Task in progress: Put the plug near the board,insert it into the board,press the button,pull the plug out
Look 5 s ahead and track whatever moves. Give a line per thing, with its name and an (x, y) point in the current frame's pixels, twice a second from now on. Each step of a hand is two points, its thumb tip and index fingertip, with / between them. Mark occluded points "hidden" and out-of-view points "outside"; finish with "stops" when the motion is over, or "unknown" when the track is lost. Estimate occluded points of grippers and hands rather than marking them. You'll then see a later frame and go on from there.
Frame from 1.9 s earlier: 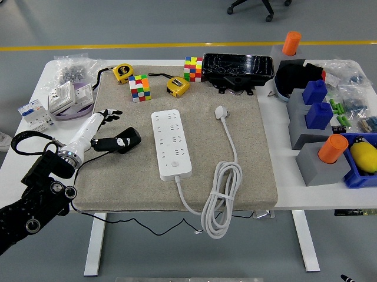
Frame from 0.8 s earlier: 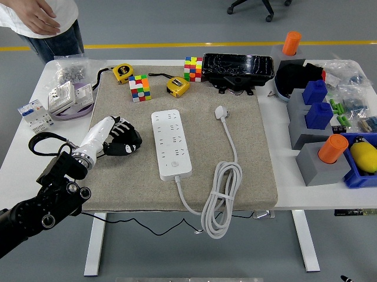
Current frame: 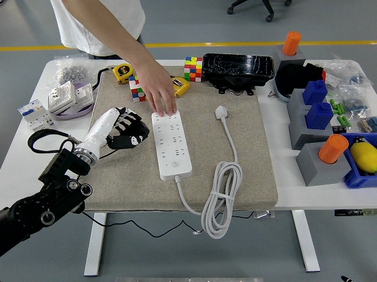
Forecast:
black power adapter plug: (135, 133) (156, 135) (154, 138) (151, 141) (149, 141) stops
left robot hand: (147, 136)/(141, 119) (166, 139)/(164, 120) (164, 143)/(163, 124) (161, 146)/(161, 128) (158, 146)/(158, 128) (159, 147)/(160, 129) (157, 147)/(158, 129) (157, 145)/(160, 124) (159, 149)/(160, 113) (158, 138)/(151, 105) (150, 152)/(142, 128)

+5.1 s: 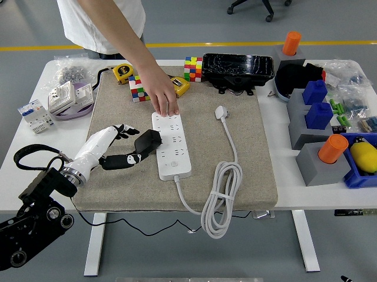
left robot hand: (148, 155)/(140, 132) (156, 154)/(148, 133) (164, 152)/(154, 130) (174, 149)/(166, 129) (180, 147)/(173, 128) (183, 149)/(176, 129) (186, 150)/(180, 130) (184, 147)/(177, 127) (173, 148)/(168, 128) (162, 178)/(168, 150) (167, 182)/(176, 157)

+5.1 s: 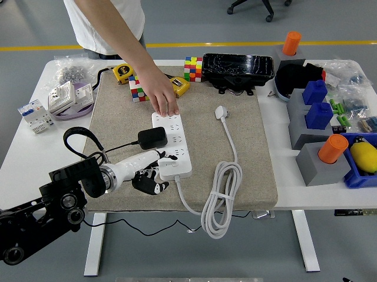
left robot hand: (168, 183)/(177, 159) (170, 186)/(178, 162) (168, 186)/(177, 164) (170, 184)/(178, 163) (174, 177)/(180, 160) (178, 169)/(180, 155) (179, 168)/(178, 155) (178, 170)/(178, 155) (172, 177)/(178, 154) (169, 180)/(177, 160) (169, 183)/(176, 163)

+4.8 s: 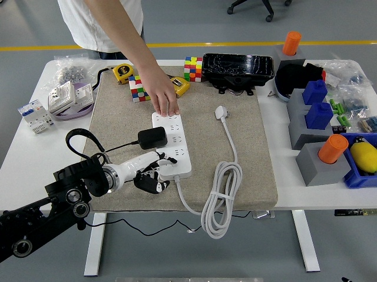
black power adapter plug: (152, 138) (152, 138) (152, 138) (152, 138) (152, 138) (152, 138) (152, 138) (152, 136) (150, 131) (139, 137) (131, 141)
left robot hand: (169, 182)/(177, 162) (168, 183)/(176, 163) (175, 171)/(180, 152) (179, 138)/(176, 118) (173, 139)/(167, 110) (167, 147)/(160, 116) (164, 144)/(159, 126) (165, 141)/(159, 124) (161, 133)/(156, 116) (150, 139)/(144, 122) (143, 143)/(137, 121)
human hand: (174, 98)/(177, 113) (174, 98)/(177, 113) (175, 98)/(178, 113) (174, 98)/(177, 113) (174, 98)/(177, 113) (174, 98)/(177, 113) (174, 98)/(177, 113) (174, 98)/(178, 113) (165, 88)/(168, 103) (123, 46)/(127, 57) outside

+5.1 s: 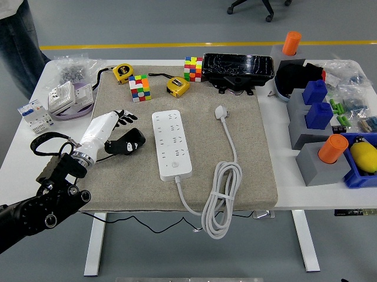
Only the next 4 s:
left robot hand: (142, 144)/(137, 119) (136, 120)/(124, 97) (95, 88)/(83, 78) (74, 86)/(64, 79) (62, 94)/(52, 87) (54, 105)/(44, 99) (56, 118)/(46, 112) (57, 130)/(48, 125) (50, 122)/(40, 118)
right robot hand: (341, 280)/(346, 281) (340, 280)/(346, 281) (339, 271)/(344, 281) (333, 266)/(338, 278) (334, 274)/(339, 281) (333, 281)/(338, 281) outside outside outside

